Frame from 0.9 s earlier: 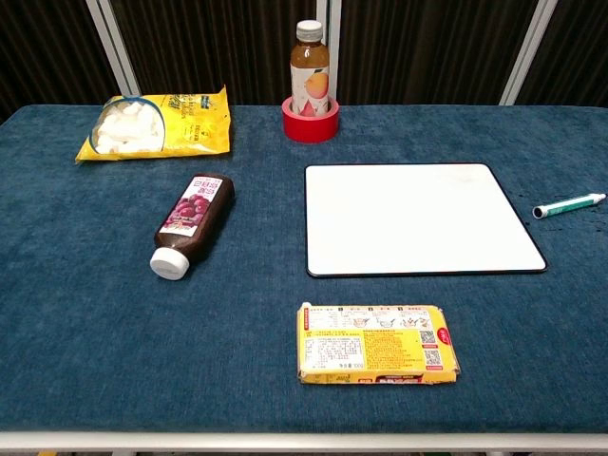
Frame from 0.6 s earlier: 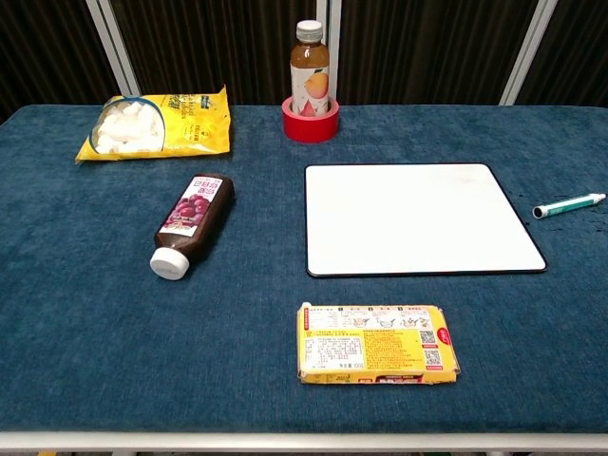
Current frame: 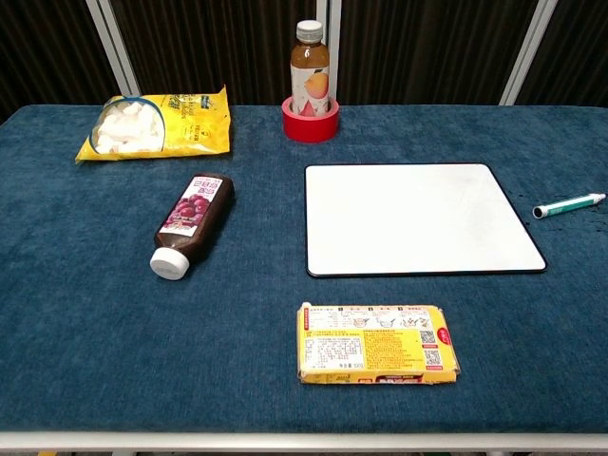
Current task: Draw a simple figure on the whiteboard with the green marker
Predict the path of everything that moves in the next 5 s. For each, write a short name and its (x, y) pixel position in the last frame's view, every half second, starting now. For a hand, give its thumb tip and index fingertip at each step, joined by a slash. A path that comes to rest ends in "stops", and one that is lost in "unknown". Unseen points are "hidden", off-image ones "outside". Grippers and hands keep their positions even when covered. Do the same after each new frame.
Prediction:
green marker: (569, 205) (569, 205) (569, 205) (565, 196) (527, 173) (432, 135) (399, 163) (361, 177) (339, 174) (384, 173) (336, 189)
five-fingered robot hand: outside (575, 213)/(553, 188) (557, 218)/(541, 199) (553, 207)/(539, 191) (519, 175)/(511, 162) (434, 117)/(438, 105) (399, 146)/(405, 138) (360, 160)/(366, 151) (338, 157)/(345, 147) (382, 156)/(389, 148) (333, 173)/(341, 165)

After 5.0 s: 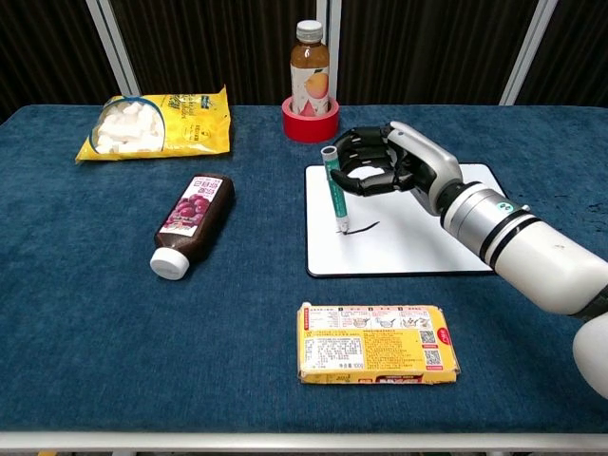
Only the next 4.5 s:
green marker: (336, 189) (365, 182) (393, 184) (392, 184) (376, 183) (370, 201) (412, 193) (510, 161) (571, 187) (567, 203)
five-fingered robot hand: (333, 173)/(341, 165) (363, 165)/(370, 158) (389, 169)/(396, 161) (388, 169)/(394, 160) (371, 168)/(376, 159) (364, 187)/(367, 178) (404, 184)/(405, 172) (500, 163)/(494, 150) (560, 200)/(544, 187) (559, 218)/(542, 205)

